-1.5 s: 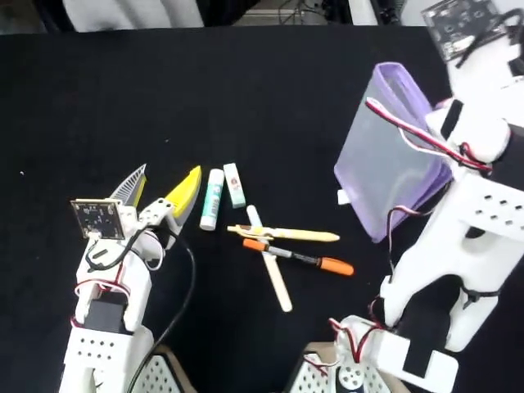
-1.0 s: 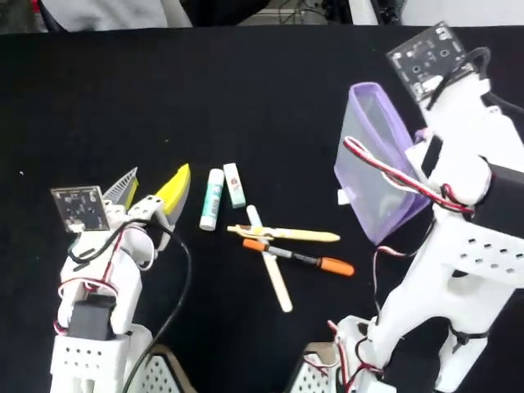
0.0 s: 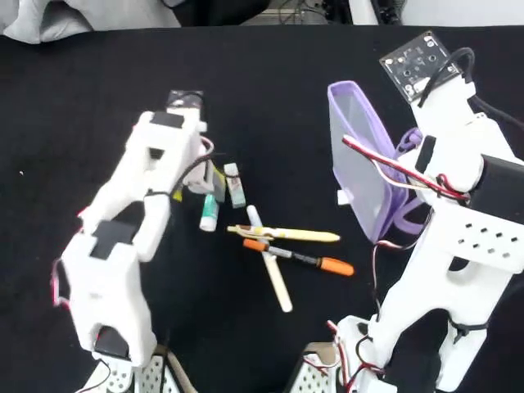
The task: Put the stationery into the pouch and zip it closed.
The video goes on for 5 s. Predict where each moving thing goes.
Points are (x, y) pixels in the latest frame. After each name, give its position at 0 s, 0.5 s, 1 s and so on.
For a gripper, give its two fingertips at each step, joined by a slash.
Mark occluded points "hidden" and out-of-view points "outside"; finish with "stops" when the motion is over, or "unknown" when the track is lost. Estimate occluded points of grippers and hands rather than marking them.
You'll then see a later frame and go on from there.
white and green glue stick: (212, 200) (208, 175) (204, 151) (209, 127) (246, 104) (283, 82) (319, 70) (335, 87) (337, 88) (343, 88) (349, 87)
left gripper: (179, 201)/(221, 201) (184, 172)/(220, 172) (189, 143)/(219, 142) (200, 115)/(226, 114) (236, 91)/(266, 93) (271, 68)/(306, 72) (306, 55)/(343, 61) (322, 73)/(358, 79) (323, 73)/(360, 79) (330, 72)/(366, 79) (337, 71)/(370, 79)

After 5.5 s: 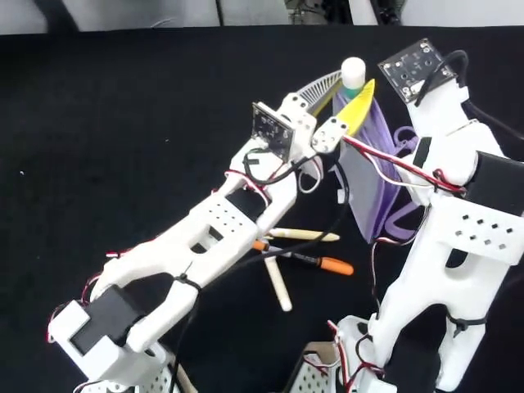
small white and green eraser: hidden hidden (238, 184) (238, 184) (238, 184) (238, 187) (238, 193) (238, 196) (238, 196) (237, 196) (235, 189)
left gripper: (344, 70)/(374, 79) (323, 65)/(358, 71) (274, 51)/(312, 51) (161, 47)/(199, 29) (203, 137)/(232, 123) (225, 169)/(256, 159) (222, 170)/(251, 165) (223, 171)/(254, 169) (227, 180)/(257, 175) (222, 188)/(244, 181) (225, 180)/(242, 175)

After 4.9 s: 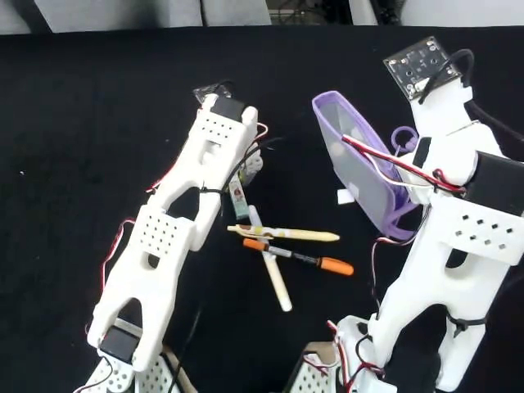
small white and green eraser: (237, 196) (227, 157) (255, 82) (278, 61) (291, 53) (257, 88) (208, 95) (266, 96) (330, 96) (340, 104) (344, 115)
left gripper: (227, 188)/(244, 183) (218, 149)/(235, 146) (244, 69)/(265, 67) (268, 43)/(293, 43) (280, 28)/(311, 29) (237, 50)/(275, 51) (184, 56)/(220, 53) (251, 63)/(283, 66) (322, 67)/(350, 75) (335, 76)/(360, 85) (340, 89)/(363, 100)

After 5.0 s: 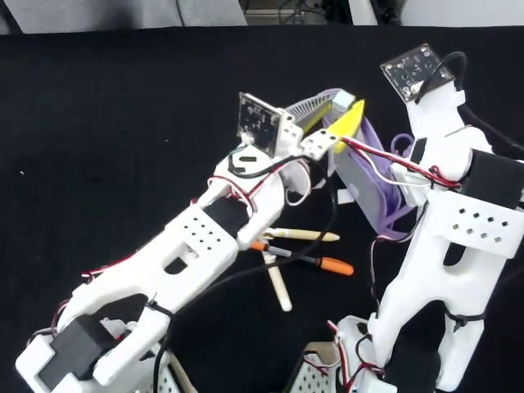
purple mesh zip pouch: (363, 163) (361, 163) (358, 164) (355, 164) stops
yellow click pen: (283, 233) (283, 233) (283, 233) (283, 233) (284, 230) (282, 227) (274, 230) (252, 183) (220, 121) (188, 59) (265, 88)
orange and black marker: (299, 257) (299, 257) (299, 257) (299, 257) (301, 257) (297, 266) (286, 291) (287, 277) (288, 275) stops
left gripper: (340, 89)/(363, 100) (274, 74)/(308, 74) (228, 135)/(260, 127) (235, 222)/(262, 211) (255, 241)/(282, 227) (261, 234)/(282, 222) (265, 227)/(280, 221) (244, 177)/(259, 171) (210, 115)/(228, 106) (176, 54)/(197, 40) (256, 82)/(278, 80)
right gripper: (392, 174)/(399, 170) (392, 174)/(399, 170) (388, 174)/(395, 171) (383, 175)/(390, 171) (382, 174)/(389, 170) (382, 174)/(389, 170) (382, 174)/(389, 170) (382, 174)/(389, 170) (380, 173)/(386, 170) stops

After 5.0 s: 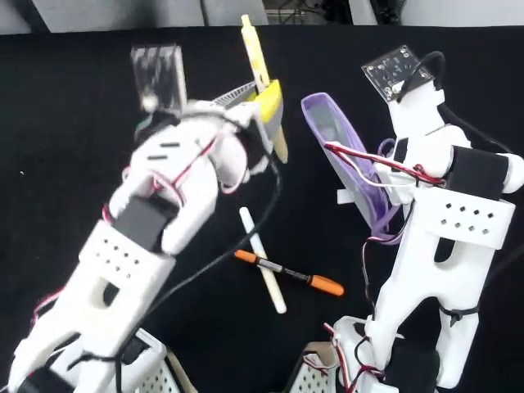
purple mesh zip pouch: (351, 162) (351, 162) (351, 162) (351, 166) (351, 165) (351, 165) (351, 165) (350, 165) (347, 164) (360, 144) (370, 131)
yellow click pen: (265, 88) (267, 76) (315, 82) (319, 102) hidden hidden hidden hidden hidden (347, 143) (348, 142)
orange and black marker: (289, 273) (289, 273) (289, 273) (289, 273) (289, 273) (289, 273) (289, 273) (290, 272) (291, 255) (270, 195) (245, 113)
left gripper: (256, 82)/(278, 80) (258, 70)/(282, 69) (307, 75)/(332, 79) (309, 91)/(335, 95) (281, 96)/(329, 99) (217, 129)/(254, 140) (255, 227)/(264, 265) (282, 253)/(285, 288) (296, 246)/(298, 266) (272, 188)/(279, 203) (245, 109)/(260, 122)
right gripper: (377, 173)/(383, 170) (377, 173)/(383, 170) (377, 173)/(383, 170) (377, 173)/(383, 170) (377, 173)/(383, 170) (377, 173)/(383, 170) (377, 173)/(383, 170) (376, 174)/(382, 171) (372, 175)/(379, 172) (384, 155)/(391, 152) (394, 142)/(400, 140)

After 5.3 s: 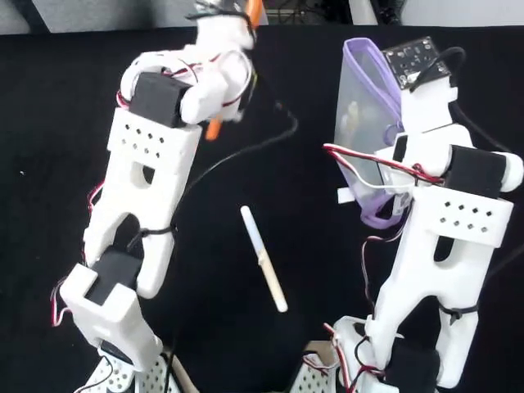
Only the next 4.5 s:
purple mesh zip pouch: (371, 131) (370, 134) (366, 136) (366, 136) (366, 136) (367, 137) (368, 139) (364, 139) (358, 141) (358, 141)
yellow click pen: (348, 141) (350, 145) (359, 160) hidden hidden hidden hidden hidden hidden hidden
orange and black marker: (235, 64) (298, 29) (305, 33) (325, 36) (346, 40) hidden hidden (365, 147) stops
left gripper: (234, 66)/(255, 76) (290, 16)/(310, 14) (292, 13)/(313, 11) (316, 17)/(337, 16) (340, 21)/(361, 21) (351, 31)/(375, 35) (359, 42)/(387, 52) (282, 26)/(317, 28) (190, 111)/(225, 94) (229, 233)/(260, 217)
right gripper: (395, 142)/(401, 139) (395, 146)/(402, 143) (401, 164)/(408, 160) (401, 164)/(408, 160) (401, 164)/(408, 160) (401, 164)/(408, 160) (401, 164)/(408, 160) (401, 164)/(408, 160) (395, 164)/(401, 160) (394, 163)/(400, 160)

